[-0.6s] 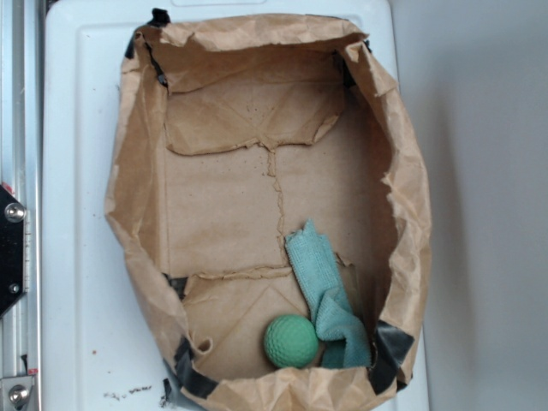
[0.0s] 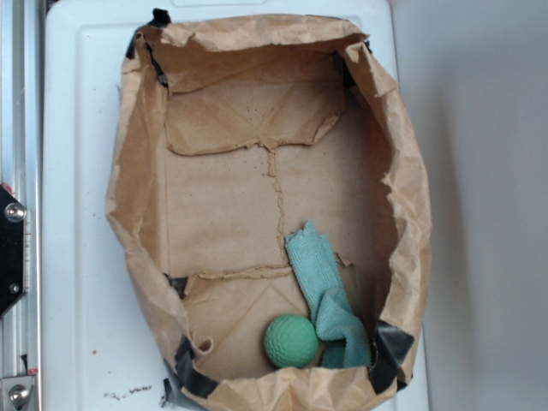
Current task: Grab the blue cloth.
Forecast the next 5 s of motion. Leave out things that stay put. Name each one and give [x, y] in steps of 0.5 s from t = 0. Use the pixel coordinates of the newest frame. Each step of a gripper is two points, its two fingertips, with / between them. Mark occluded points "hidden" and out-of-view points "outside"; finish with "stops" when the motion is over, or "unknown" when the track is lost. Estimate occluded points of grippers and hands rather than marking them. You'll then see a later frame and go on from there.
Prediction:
blue cloth: [328, 300] [328, 300] [328, 300] [328, 300] [328, 300] [328, 300] [328, 300] [329, 303] [331, 308] [333, 315] [336, 325]
green dimpled ball: [291, 342] [291, 342] [291, 342] [291, 342] [291, 342] [292, 342] [293, 344] hidden hidden [298, 358] [298, 353]
black robot gripper: outside outside [261, 308]/[317, 231] [262, 312]/[320, 236] [259, 322]/[324, 253] [263, 332]/[325, 269] [277, 337]/[326, 276] [297, 348]/[331, 283] [319, 359]/[336, 290] [333, 358]/[340, 302] [333, 346]/[338, 321]

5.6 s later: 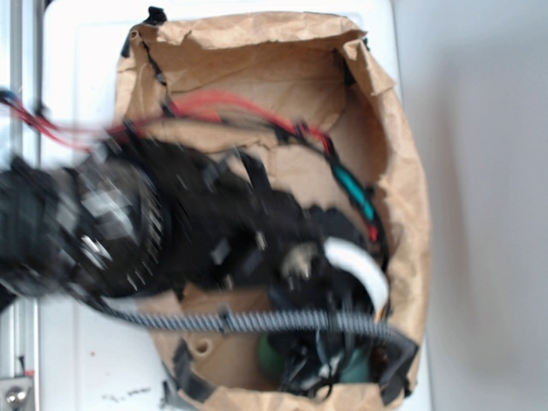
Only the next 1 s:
blue cloth: [338, 328] [334, 298] [313, 235]
green dimpled ball: [285, 354] [263, 343] [265, 313]
black robot gripper: [329, 344]/[337, 320] [308, 293]/[319, 269] [282, 230]/[293, 206]

